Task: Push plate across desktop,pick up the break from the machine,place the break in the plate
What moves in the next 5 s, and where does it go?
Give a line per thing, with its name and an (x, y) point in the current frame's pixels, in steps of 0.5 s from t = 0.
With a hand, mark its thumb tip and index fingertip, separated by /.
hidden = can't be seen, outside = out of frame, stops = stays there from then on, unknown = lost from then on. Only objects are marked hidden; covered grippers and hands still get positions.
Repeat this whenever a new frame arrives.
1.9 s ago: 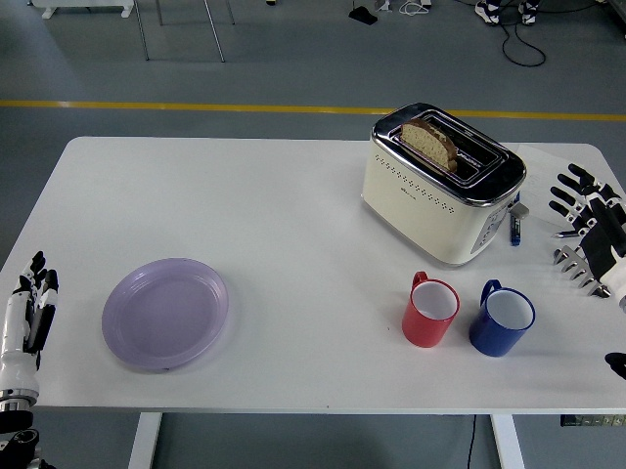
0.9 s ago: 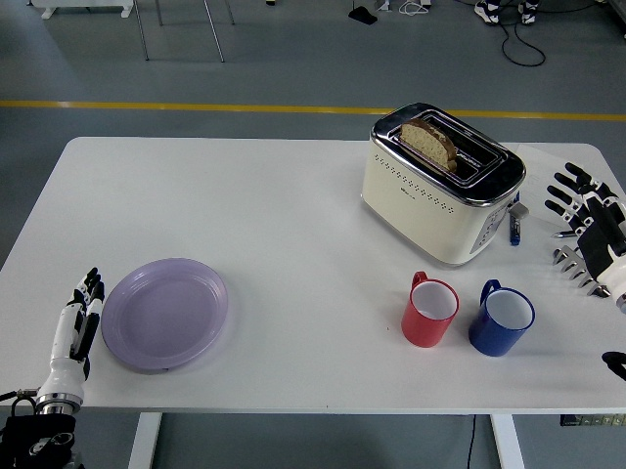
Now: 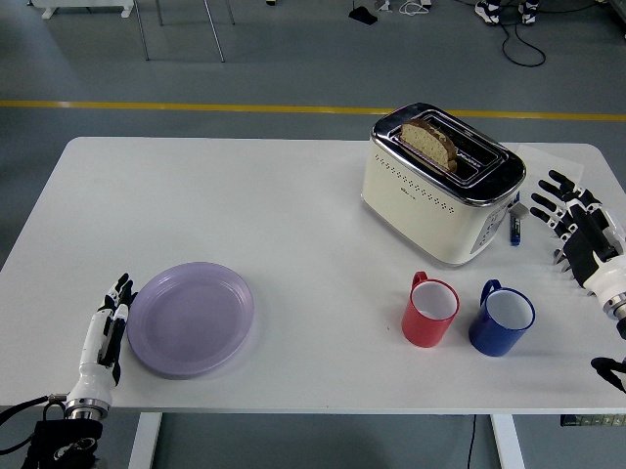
purple plate: (191, 320) (211, 323) (230, 330) (241, 334) (248, 339) (258, 344) (269, 350) (276, 354) stops
left robot hand: (128, 288)/(126, 275) (147, 287)/(148, 272) (167, 284)/(171, 267) (180, 284)/(186, 266) (190, 283)/(198, 268) (199, 283)/(212, 269) (208, 287)/(227, 273) (191, 276)/(210, 260) (112, 249)/(124, 233) (37, 240)/(50, 226) (33, 237)/(46, 222)
right robot hand: (574, 207)/(551, 173) (571, 208)/(548, 174) (573, 203)/(550, 168) (572, 201)/(548, 166) (570, 204)/(546, 168) (570, 205)/(545, 170) (569, 206)/(544, 171) (571, 198)/(546, 160) (546, 157)/(533, 123) (477, 116)/(482, 80) (423, 123)/(428, 68)

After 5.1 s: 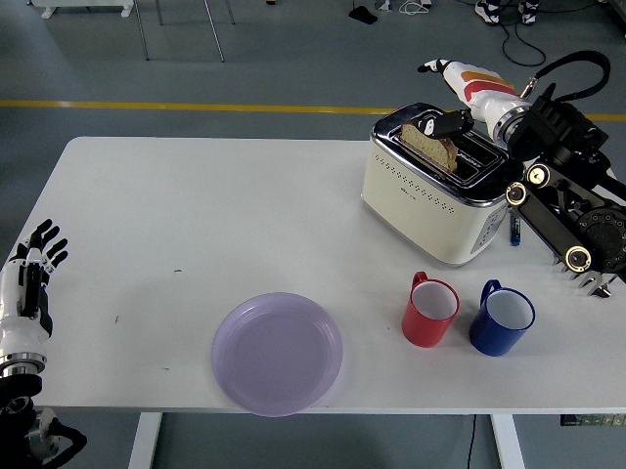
slice of bread: (427, 159) (427, 159) (427, 159) (428, 159) (432, 132) (430, 72) (378, 89) (345, 258) (292, 306) (274, 301) (274, 331)
left robot hand: (36, 235)/(49, 221) (39, 230)/(52, 215) (52, 230)/(64, 215) (53, 230)/(64, 216) (52, 226)/(64, 212) (55, 223)/(66, 208) (58, 220)/(69, 205) (57, 214)/(68, 198) (58, 215)/(70, 200) (54, 214)/(66, 198) (57, 218)/(68, 203)
right robot hand: (417, 125)/(419, 69) (402, 141)/(405, 94) (417, 155)/(423, 114) (417, 149)/(426, 114) (424, 116)/(431, 84) (422, 51)/(426, 20) (367, 63)/(370, 26) (332, 228)/(331, 197) (282, 271)/(286, 242) (272, 267)/(281, 240) (269, 299)/(274, 269)

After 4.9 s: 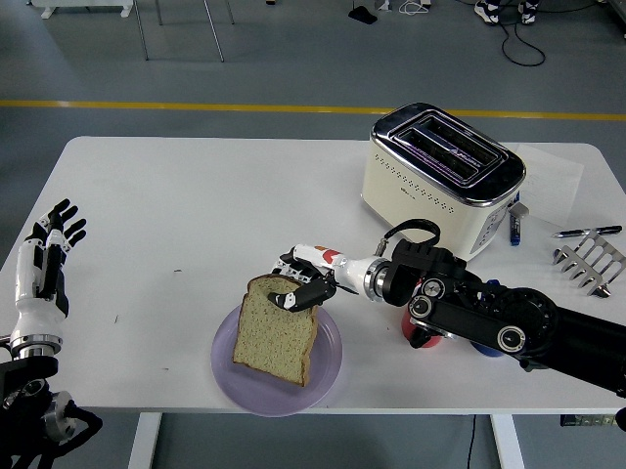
slice of bread: (277, 330) (265, 335) (285, 321) (291, 332) stops
left robot hand: (56, 216)/(67, 201) (61, 225)/(71, 209) (66, 230)/(76, 215) (61, 222)/(72, 207) (57, 218)/(68, 202) (54, 211)/(66, 194) (49, 202)/(63, 184) (44, 189)/(58, 170) (41, 181)/(54, 160) (42, 177)/(56, 155) (47, 177)/(61, 156)
right robot hand: (270, 297)/(276, 268) (264, 306)/(268, 277) (283, 293)/(279, 266) (292, 304)/(277, 266) (271, 278)/(255, 230) (269, 211)/(253, 163) (406, 111)/(387, 65) (555, 138)/(530, 74) (591, 155)/(564, 91) stops

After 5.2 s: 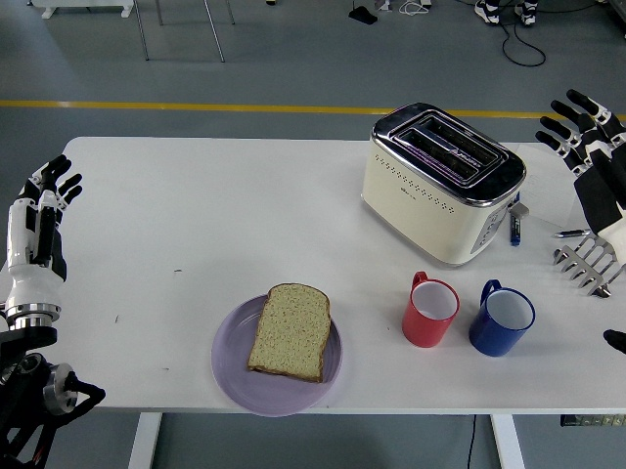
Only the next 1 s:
left robot hand: (49, 178)/(64, 157) (50, 174)/(66, 154) (62, 184)/(76, 164)
right robot hand: (596, 153)/(568, 93) (599, 150)/(571, 90) (583, 160)/(556, 102)

